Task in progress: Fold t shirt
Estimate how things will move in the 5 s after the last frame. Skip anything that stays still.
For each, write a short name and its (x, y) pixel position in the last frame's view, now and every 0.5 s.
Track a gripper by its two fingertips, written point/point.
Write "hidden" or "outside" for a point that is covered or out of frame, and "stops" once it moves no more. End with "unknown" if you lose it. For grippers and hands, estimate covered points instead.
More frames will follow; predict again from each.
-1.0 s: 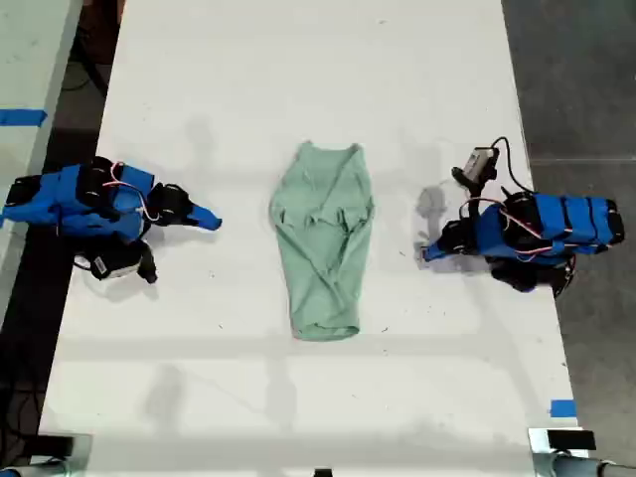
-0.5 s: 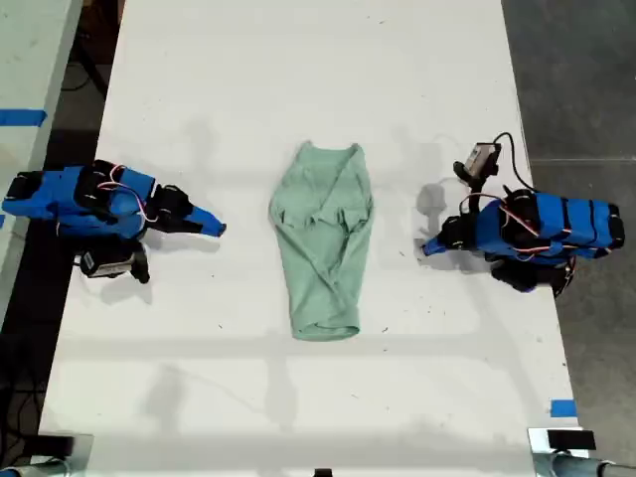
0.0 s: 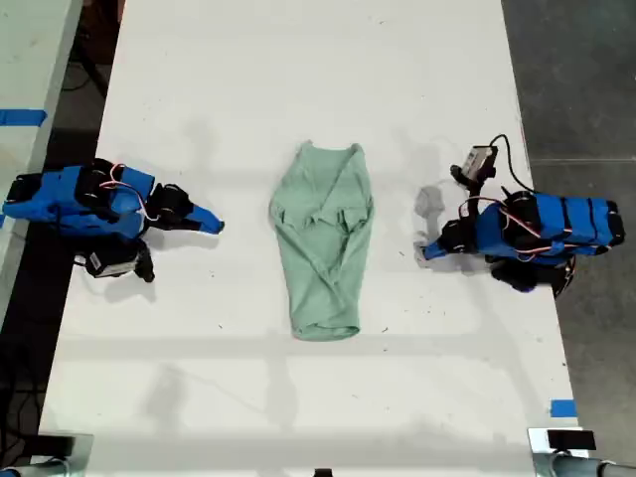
green t-shirt: (323, 238) (323, 238) (323, 238) (323, 238) (323, 238) (323, 238) (321, 242) (323, 215) (320, 205) (317, 201) (314, 197)
robot's left gripper: (223, 233)/(223, 233) (222, 234)/(222, 234) (222, 234)/(222, 234) (222, 234)/(222, 234) (219, 236)/(219, 236) (288, 310)/(301, 315) (305, 327)/(306, 327) (316, 230)/(317, 230) (293, 169)/(304, 166) (260, 124)/(271, 118) (214, 246)/(215, 246)
robot's right gripper: (428, 255)/(430, 255) (428, 255)/(430, 255) (428, 255)/(430, 255) (428, 257)/(430, 257) (429, 252)/(430, 253) (371, 292)/(387, 289) (347, 319)/(351, 318) (318, 230)/(320, 230) (364, 181)/(372, 182) (396, 176)/(421, 180) (435, 245)/(437, 246)

